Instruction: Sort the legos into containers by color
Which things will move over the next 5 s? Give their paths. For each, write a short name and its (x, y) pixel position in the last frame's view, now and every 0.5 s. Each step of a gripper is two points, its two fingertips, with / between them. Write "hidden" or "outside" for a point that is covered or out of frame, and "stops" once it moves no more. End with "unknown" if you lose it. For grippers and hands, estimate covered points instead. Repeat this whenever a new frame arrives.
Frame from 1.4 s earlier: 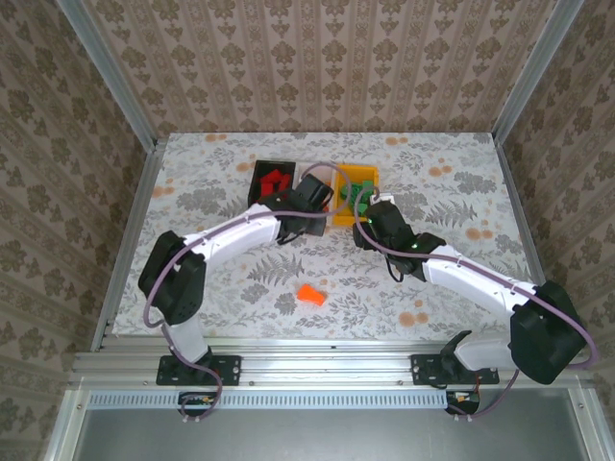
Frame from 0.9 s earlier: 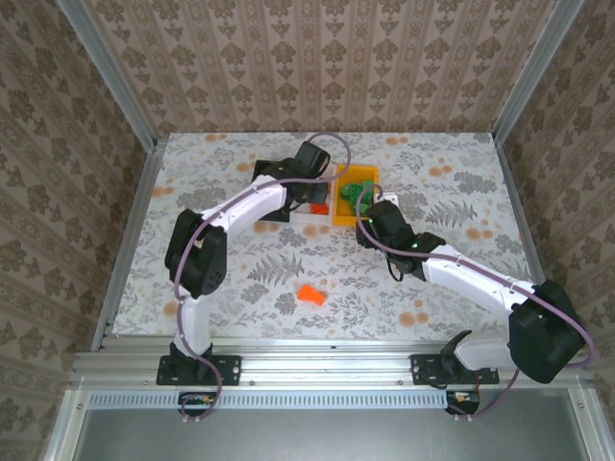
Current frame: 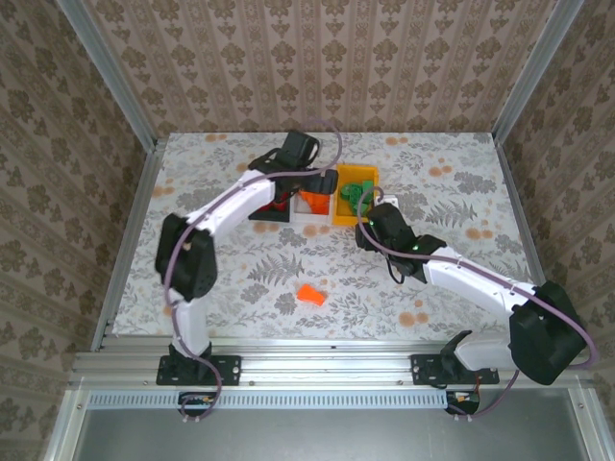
orange curved lego brick: (310, 295) (310, 295) (309, 295) (309, 287) (310, 249) (311, 210) (311, 197) (311, 199) stops
robot's left gripper: (298, 175)/(330, 181) (244, 245)/(275, 239) (228, 271)/(253, 257) (229, 271)/(254, 257) (230, 273)/(254, 258) (227, 276)/(252, 261) (227, 276)/(252, 261) (226, 270)/(252, 256) (200, 230)/(234, 219) (184, 232)/(220, 234) (186, 218)/(220, 218)
robot's right gripper: (362, 228)/(383, 227) (309, 268)/(328, 253) (302, 308)/(318, 288) (309, 300)/(318, 288) (311, 287)/(318, 280) (305, 205)/(314, 200) (306, 189)/(320, 182) (314, 194)/(334, 185) (355, 218)/(392, 209) (381, 222)/(417, 212) (402, 223)/(435, 217)

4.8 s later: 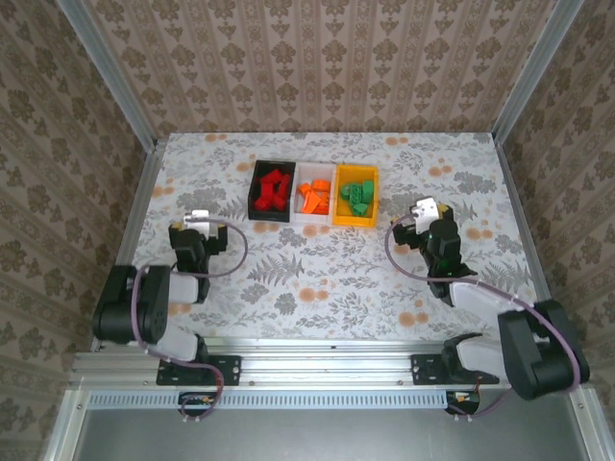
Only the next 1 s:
robot's right gripper: (398, 217)/(433, 208) (412, 212)/(446, 212) (411, 212)/(444, 211)

